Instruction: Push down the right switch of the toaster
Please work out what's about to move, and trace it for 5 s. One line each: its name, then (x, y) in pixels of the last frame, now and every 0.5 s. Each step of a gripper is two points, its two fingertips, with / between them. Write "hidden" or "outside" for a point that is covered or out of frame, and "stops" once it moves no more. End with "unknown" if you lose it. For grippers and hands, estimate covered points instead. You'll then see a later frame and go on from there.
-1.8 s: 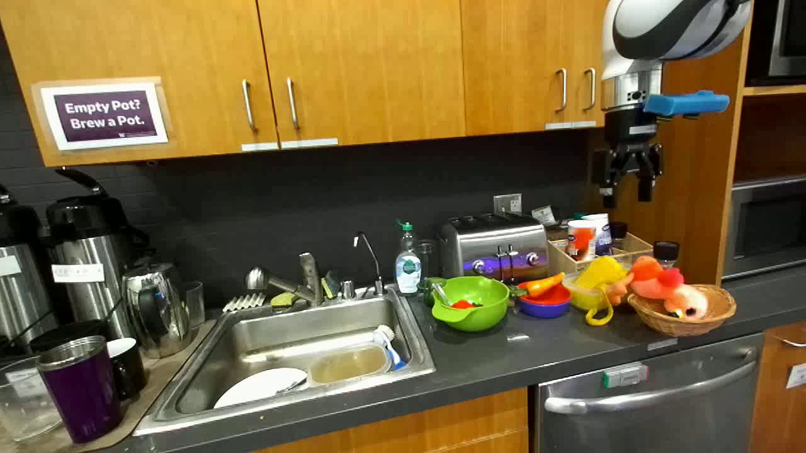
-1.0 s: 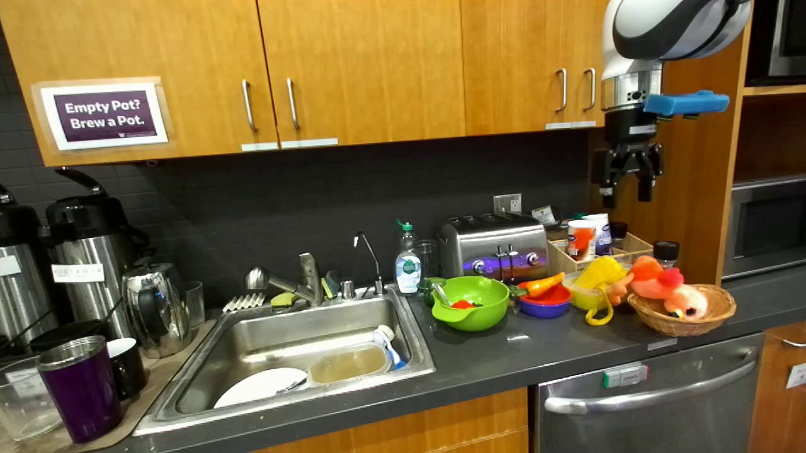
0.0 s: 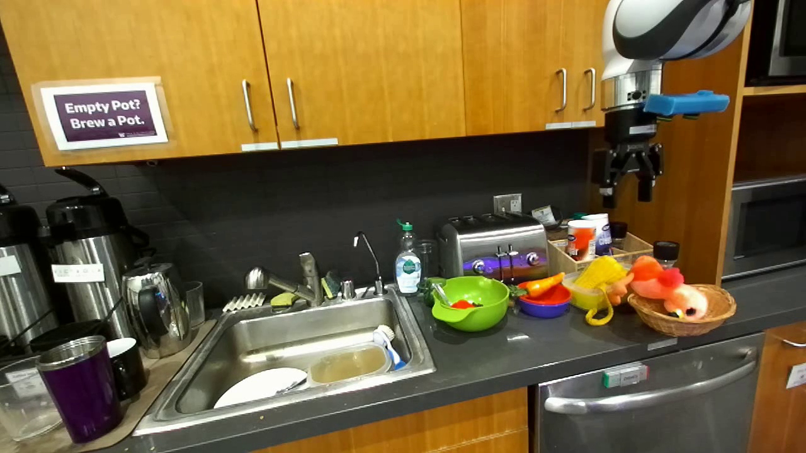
gripper: (642, 202)/(610, 209) (631, 204)/(599, 211) (609, 200)/(580, 208) (598, 195)/(572, 202) (590, 199)/(567, 206) (584, 202)/(562, 208) (585, 202)/(562, 208) (572, 198)/(552, 206) (548, 188)/(529, 194) stops

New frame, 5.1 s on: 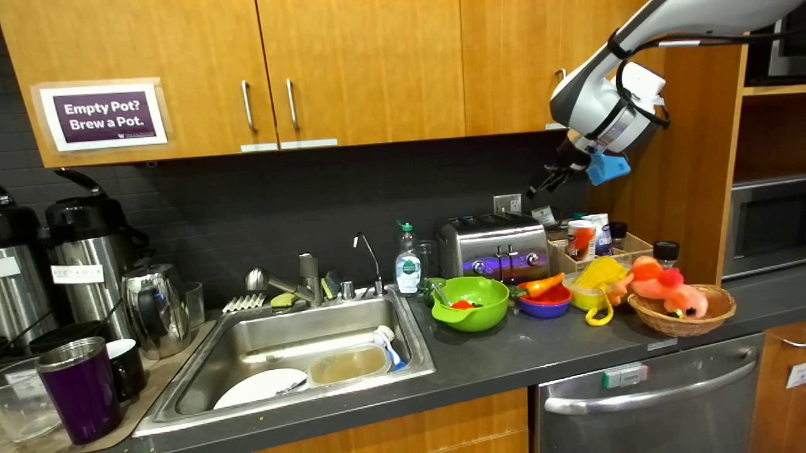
gripper: (549, 191)/(530, 197) (543, 199)/(532, 203) (532, 203)/(531, 203) (529, 204)/(528, 204) (523, 213)/(523, 213) (519, 224)/(519, 224) (520, 233)/(520, 233) (520, 239)/(520, 239) (517, 243)/(517, 243) (512, 246)/(512, 246) (511, 245)/(511, 245)

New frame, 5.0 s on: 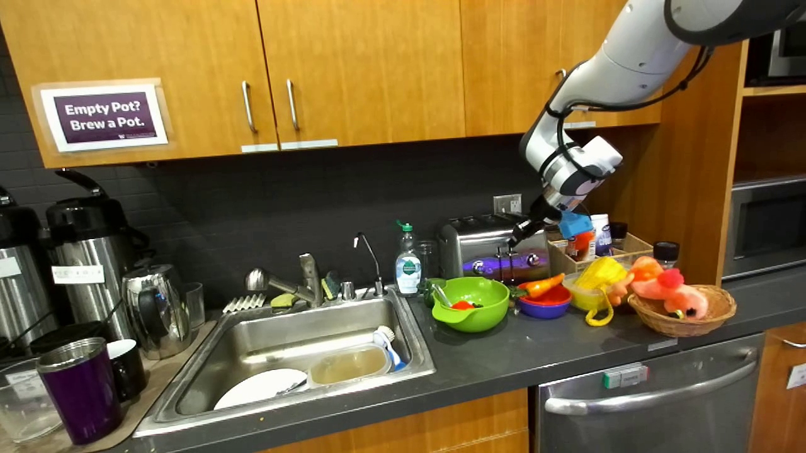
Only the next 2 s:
gripper: (511, 245)/(511, 245) (512, 249)/(512, 249) (511, 255)/(511, 255) (512, 262)/(511, 262) (512, 262)/(512, 262)

